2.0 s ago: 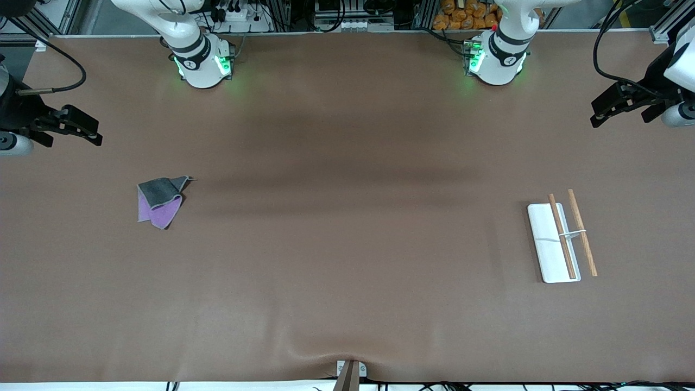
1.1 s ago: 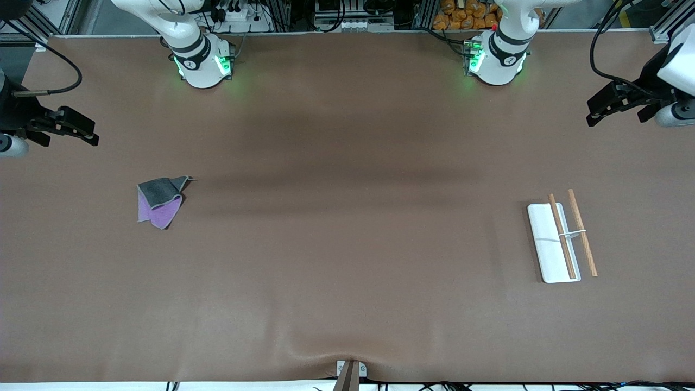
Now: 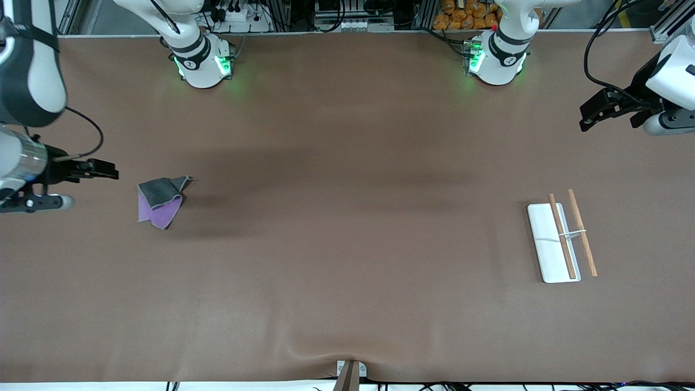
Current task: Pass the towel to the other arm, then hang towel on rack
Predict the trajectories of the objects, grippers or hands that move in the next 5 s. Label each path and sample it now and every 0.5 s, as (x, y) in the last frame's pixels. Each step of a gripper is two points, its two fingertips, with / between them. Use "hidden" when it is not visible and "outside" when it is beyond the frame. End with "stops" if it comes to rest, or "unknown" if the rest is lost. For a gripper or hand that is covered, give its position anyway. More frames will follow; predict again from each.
grey and purple towel: (162, 200) (162, 200) (162, 200) (162, 200) (162, 200) (162, 200) (166, 198) (173, 194) (181, 190) (208, 182) (240, 179)
robot's left gripper: (583, 128)/(629, 124) (583, 128)/(630, 125) (584, 128)/(630, 124) (584, 128)/(630, 124) (584, 129)/(630, 125) (582, 130)/(628, 126) (580, 132)/(626, 129) (580, 133)/(625, 130) (579, 135)/(624, 131) (579, 135)/(625, 131) (573, 137)/(618, 135)
robot's right gripper: (79, 178)/(115, 175) (105, 187)/(138, 183) (117, 190)/(147, 185) (127, 195)/(154, 187) (131, 200)/(153, 194) (142, 200)/(152, 197) (149, 197)/(150, 196) (160, 190)/(161, 190) (171, 181)/(172, 181) (195, 175)/(196, 175) (237, 172)/(237, 172)

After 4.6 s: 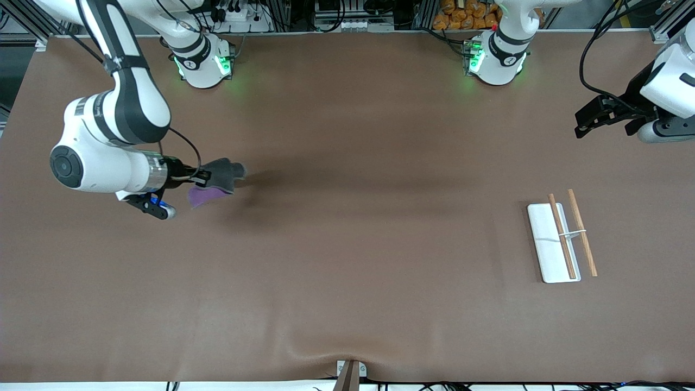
grey and purple towel: (216, 180) (250, 178) (289, 170) (327, 172) (363, 182) (367, 183) (371, 181) (375, 179) stops
robot's left gripper: (578, 135)/(624, 132) (561, 139)/(605, 139) (504, 176)/(541, 180) (420, 200)/(452, 194) (405, 194)/(434, 186) (398, 198)/(420, 186) (395, 217)/(412, 203) (390, 220)/(405, 209) (383, 209)/(397, 200) (381, 200)/(391, 193) (381, 196)/(385, 194)
robot's right gripper: (206, 174)/(207, 175) (244, 171)/(245, 171) (270, 162)/(271, 163) (335, 158)/(335, 159) (352, 168)/(352, 169) (355, 170)/(355, 171) (361, 164)/(362, 165) (366, 160)/(366, 161) stops

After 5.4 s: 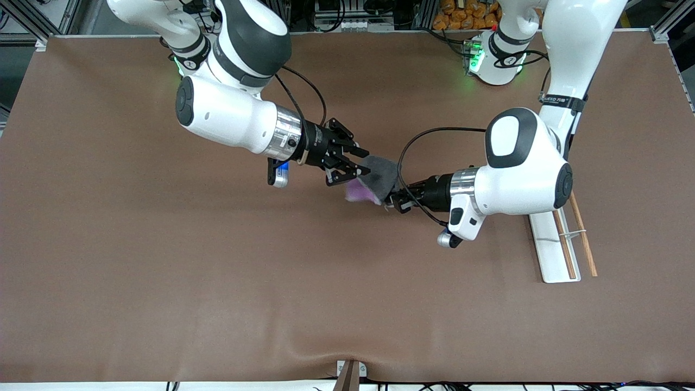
grey and purple towel: (374, 181) (421, 191) (457, 206) (493, 221) (508, 222) (522, 214) (556, 215) (577, 220) (577, 227) (583, 230) (590, 233)
robot's left gripper: (385, 197)/(386, 197) (422, 199)/(422, 199) (450, 203)/(451, 204) (494, 221)/(496, 222) (516, 220)/(518, 220) (516, 210)/(517, 210) (567, 216)/(568, 216) (593, 225)/(594, 225) (590, 232)/(591, 232) (590, 236)/(591, 236) (605, 238)/(606, 238)
robot's right gripper: (367, 156)/(368, 172) (357, 149)/(359, 187) (335, 150)/(342, 187) (277, 146)/(290, 180) (227, 143)/(249, 168) (157, 153)/(189, 163) (96, 162)/(132, 164) (66, 148)/(109, 148) (49, 155)/(93, 154) stops

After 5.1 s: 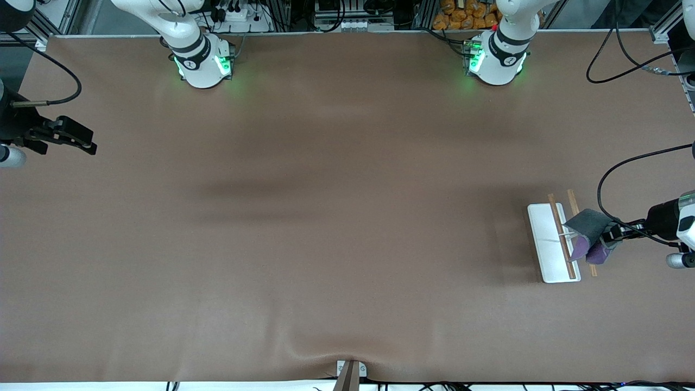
grey and purple towel: (591, 234) (601, 235) (591, 235) (591, 235) (601, 230) (596, 230) (589, 230) (584, 231) (579, 232) (570, 232) (566, 232)
robot's left gripper: (606, 238)/(607, 238) (615, 239)/(616, 239) (607, 241)/(608, 241) (610, 240)/(611, 239) (620, 237)/(621, 236) (613, 237)/(614, 236) (605, 237)/(606, 236) (598, 238)/(599, 238) (595, 241)/(596, 241) stops

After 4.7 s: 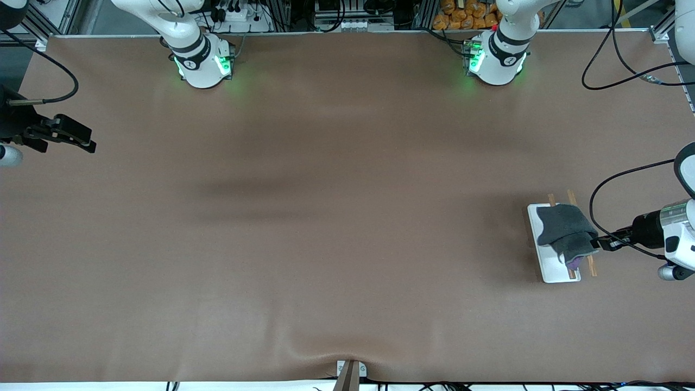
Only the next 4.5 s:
robot's left gripper: (593, 245)/(597, 243) (598, 247)/(605, 244) (610, 238)/(640, 230) (607, 205)/(645, 200) (608, 177)/(650, 174) (617, 160)/(663, 157) (608, 143)/(656, 140) (606, 142)/(653, 139) (598, 133)/(645, 131) unknown

